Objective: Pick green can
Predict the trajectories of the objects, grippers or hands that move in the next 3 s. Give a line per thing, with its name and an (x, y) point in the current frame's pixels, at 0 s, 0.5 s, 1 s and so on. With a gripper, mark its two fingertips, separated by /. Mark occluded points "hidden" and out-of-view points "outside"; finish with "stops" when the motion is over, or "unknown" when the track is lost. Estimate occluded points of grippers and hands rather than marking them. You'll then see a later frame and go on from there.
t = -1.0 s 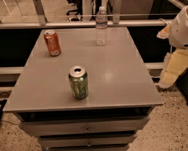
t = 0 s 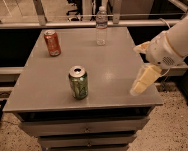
green soda can: (78, 83) (78, 83) (78, 83) (78, 83) (79, 81) (79, 79) (80, 77)
robot gripper: (132, 93)/(134, 49) (114, 97)/(119, 54) (109, 97)/(115, 54) (86, 100)/(92, 59) (75, 98)/(82, 61) (71, 92)/(79, 63) (67, 86)/(76, 64)

